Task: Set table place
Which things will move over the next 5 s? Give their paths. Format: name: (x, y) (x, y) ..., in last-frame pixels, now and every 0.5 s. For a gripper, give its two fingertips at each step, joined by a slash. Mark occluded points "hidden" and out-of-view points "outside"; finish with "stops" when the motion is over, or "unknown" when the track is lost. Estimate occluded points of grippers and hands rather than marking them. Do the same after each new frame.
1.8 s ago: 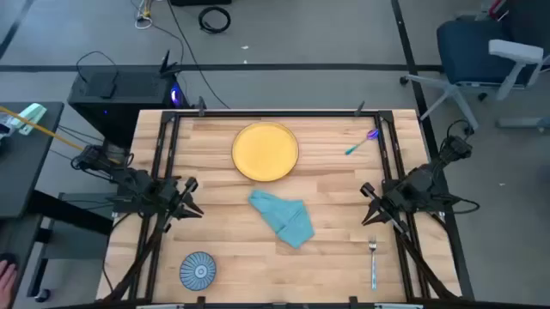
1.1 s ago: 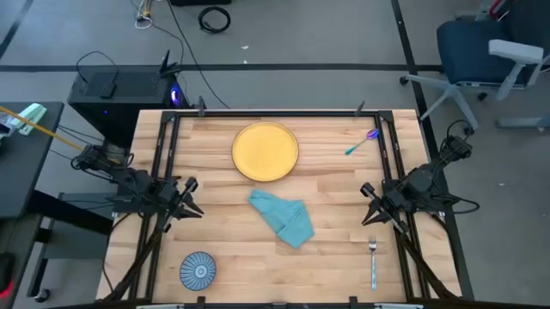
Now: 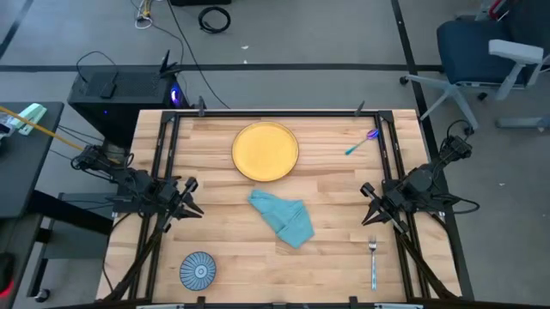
teal cloth napkin: (284, 217) (284, 217) (284, 217) (284, 217) (284, 217) (284, 217) (284, 217) (284, 217) (284, 217) (280, 216) (273, 215)
robot's left gripper: (203, 214)/(201, 217) (203, 214)/(201, 217) (194, 198)/(193, 201) (150, 166)/(148, 168) (151, 166)/(148, 169) (150, 166)/(148, 169) (151, 166)/(148, 169) (151, 166)/(149, 169) (155, 169)/(152, 171) stops
robot's right gripper: (363, 225)/(362, 224) (363, 225)/(362, 224) (363, 224)/(362, 223) (392, 189)/(391, 187) (413, 171)/(411, 170) (409, 140)/(408, 139) (373, 129)/(373, 129) (332, 173)/(333, 172) (318, 205)/(319, 205) (311, 228)/(312, 228) (284, 224)/(284, 224)

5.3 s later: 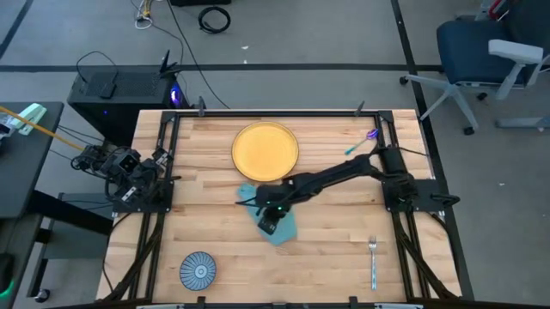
teal cloth napkin: (269, 214) (269, 214) (269, 214) (264, 214) (251, 214) (244, 214) (236, 212) stops
robot's right gripper: (265, 224)/(265, 223) (288, 212)/(288, 212) (295, 216)/(295, 216) (290, 221)/(290, 221) (274, 220)/(274, 219) (255, 221)/(255, 221) (242, 221)/(242, 221) (228, 220)/(229, 220) (227, 217)/(228, 216) (222, 206)/(222, 206) (266, 168)/(266, 167)

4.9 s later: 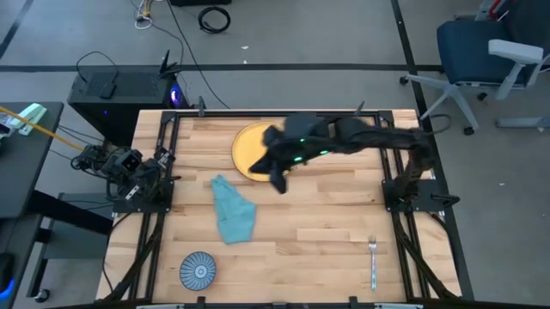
robot's left gripper: (159, 168)/(157, 170) (164, 157)/(163, 158) (178, 144)/(178, 144) (186, 138)/(187, 139) (178, 147)/(178, 148) (210, 144)/(210, 145) (238, 106)/(238, 107) (247, 102)/(249, 102) (256, 101)/(256, 101) (257, 113)/(257, 113) (259, 113)/(260, 113)
robot's right gripper: (252, 172)/(252, 172) (329, 155)/(329, 154) (344, 186)/(345, 185) (332, 197)/(332, 197) (327, 196)/(327, 195) (327, 187)/(327, 187) (357, 162)/(357, 161) stops

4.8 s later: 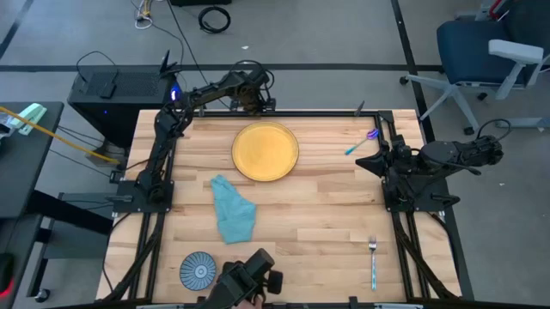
yellow plate: (265, 151) (265, 151) (265, 150) (265, 151) (266, 151) (267, 155) (268, 171) (269, 185) stops
robot's left gripper: (260, 114)/(261, 114) (260, 116)/(260, 116) (263, 123)/(263, 123) (266, 115)/(266, 115) (258, 117)/(259, 117) (262, 125)/(263, 125) (272, 140)/(273, 140) (277, 152)/(277, 152) (279, 141)/(280, 141) (269, 111)/(269, 111) (230, 112)/(230, 112)

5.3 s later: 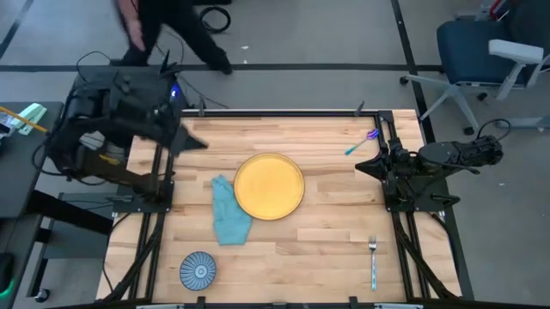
teal cloth napkin: (230, 213) (230, 213) (230, 213) (230, 213) (230, 213) (230, 213) (224, 198) (225, 176) (228, 166) (232, 161) (232, 160)
robot's left gripper: (205, 149)/(206, 149) (181, 204)/(181, 204) (172, 250)/(173, 250) (198, 240)/(199, 240) (231, 226)/(232, 227) (237, 235)/(238, 236) (226, 221)/(228, 222) (222, 194)/(223, 195) (216, 176)/(217, 176) (214, 168)/(215, 168) (225, 148)/(227, 148)
robot's right gripper: (355, 167)/(355, 167) (355, 168)/(355, 167) (352, 170)/(352, 169) (349, 174)/(349, 173) (349, 175)/(349, 174) stops

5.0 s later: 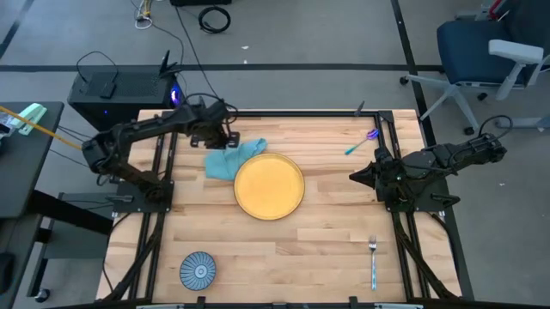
teal cloth napkin: (232, 160) (232, 160) (228, 160) (219, 156) (213, 152) (213, 148) stops
robot's left gripper: (225, 148)/(227, 148) (234, 156)/(237, 156) (229, 164)/(231, 165) (218, 158)/(220, 158) (212, 155)/(215, 155) (214, 144)/(218, 144) (224, 153)/(227, 153) (212, 187)/(214, 187) (201, 220)/(202, 220) (174, 241)/(176, 243) (183, 247)/(188, 252)

